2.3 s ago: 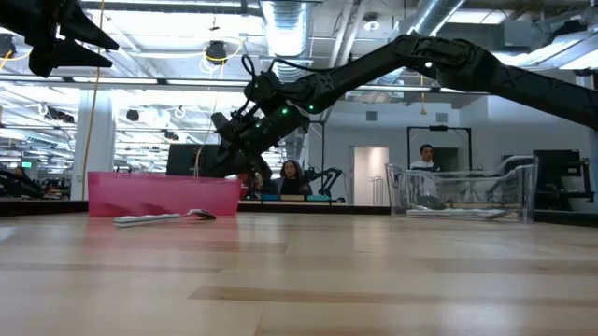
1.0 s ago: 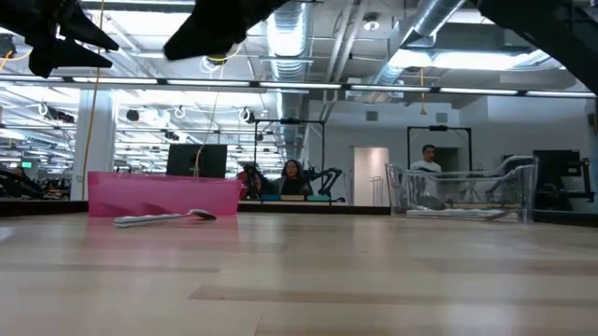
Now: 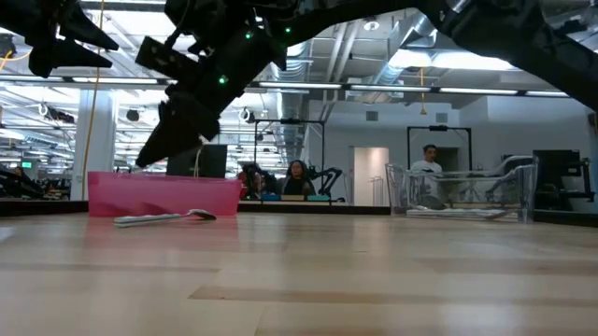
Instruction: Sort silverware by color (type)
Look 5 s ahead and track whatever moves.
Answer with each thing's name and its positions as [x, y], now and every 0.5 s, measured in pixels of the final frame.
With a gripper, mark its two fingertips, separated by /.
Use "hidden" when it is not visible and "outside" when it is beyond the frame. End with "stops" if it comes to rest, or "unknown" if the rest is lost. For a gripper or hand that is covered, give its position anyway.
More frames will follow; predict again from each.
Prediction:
metal spoon with white handle: [165, 218] [168, 218] [170, 218] [182, 219] [211, 220] [234, 221] [234, 221] [234, 221] [234, 221] [241, 222] [244, 222]
robot's right gripper: [140, 167]/[144, 157] [144, 160]/[156, 156] [160, 205]/[176, 200] [186, 230]/[200, 223] [190, 241]/[202, 231] [188, 200]/[207, 199] [189, 187]/[216, 183] [222, 193]/[248, 184] [215, 198]/[243, 190] [228, 228]/[256, 218] [225, 229]/[247, 224]

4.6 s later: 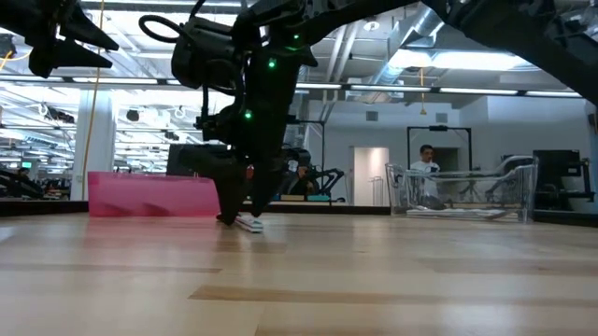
metal spoon with white handle: [242, 222] [244, 222] [245, 221] [223, 210] [153, 174] [114, 147] [112, 45] hidden hidden [404, 10] [382, 16]
robot's right gripper: [226, 228]/[254, 220] [227, 229]/[245, 225] [227, 227]/[228, 226] [206, 212]/[208, 212] [140, 169]/[142, 169] [99, 138]/[102, 139] [96, 39]/[99, 40] outside outside [365, 26]/[366, 26] [392, 25]/[392, 26]

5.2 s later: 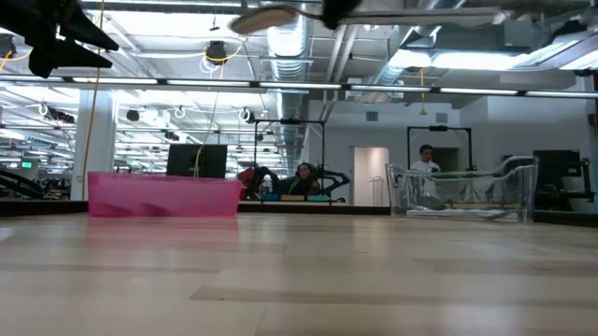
metal spoon with white handle: [363, 18] [305, 41] [267, 76] [306, 68] [344, 61] [377, 63] [407, 102] [420, 132] [428, 137] [435, 143] [437, 151]
robot's right gripper: [339, 28]/[339, 29] [290, 48]/[290, 49] [249, 72]/[249, 74] [332, 34]/[333, 35] [342, 27]/[342, 29] [363, 59]/[363, 60] [397, 82]/[397, 83] [408, 130]/[409, 131] [422, 133]/[423, 133] [425, 138]/[426, 139] [422, 153]/[423, 153]

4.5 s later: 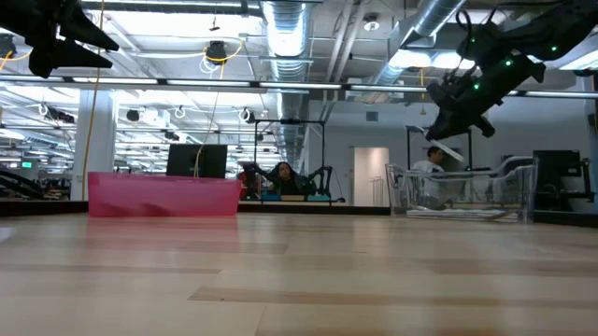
metal spoon with white handle: [435, 143] [437, 151] [439, 160] [451, 170] [450, 175] [452, 186] [455, 191] [461, 192] [467, 194] stops
robot's right gripper: [425, 138]/[426, 139] [422, 153]/[423, 153] [423, 155]/[424, 155] [438, 166]/[440, 166] [440, 170]/[441, 170] [444, 190]/[446, 190] [445, 191]/[447, 191] [448, 191]/[450, 191] [454, 194]/[456, 194] stops

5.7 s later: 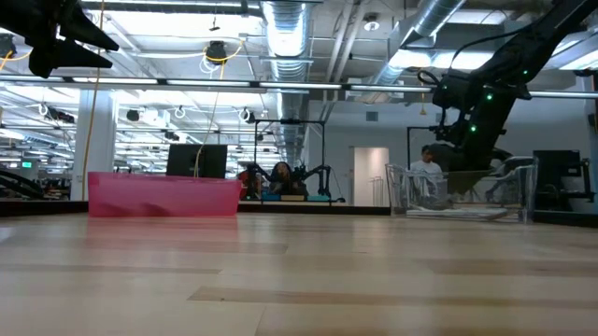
robot's right gripper: [449, 194]/[458, 193] [447, 193]/[456, 192] [446, 193]/[456, 192] [445, 192]/[455, 191] [445, 192]/[454, 191] [404, 171]/[412, 175] [376, 140]/[382, 147] [348, 56]/[347, 70] outside outside outside/[360, 10]

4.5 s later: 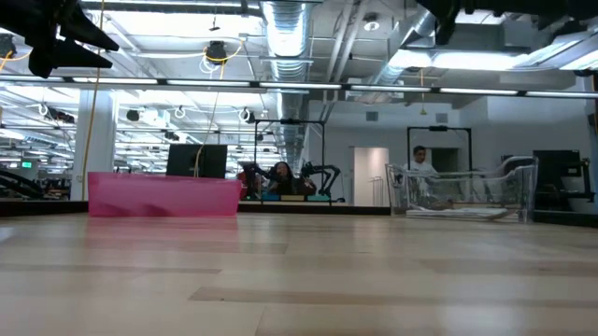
robot's left gripper: [113, 66]/[119, 52] [115, 65]/[121, 48] [151, 91]/[155, 72] [156, 99]/[159, 81] [154, 96]/[152, 77] [153, 89]/[141, 66] [153, 90]/[143, 66] [155, 85]/[146, 60] [156, 74]/[145, 51] [154, 85]/[142, 62] [153, 78]/[137, 54]
robot's right gripper: outside outside/[360, 10] outside/[350, 2] [427, 15]/[419, 32] [429, 45]/[422, 60] [445, 32]/[431, 49] outside outside/[432, 8] [453, 6]/[447, 25] [468, 41]/[463, 58] [463, 79]/[460, 92]

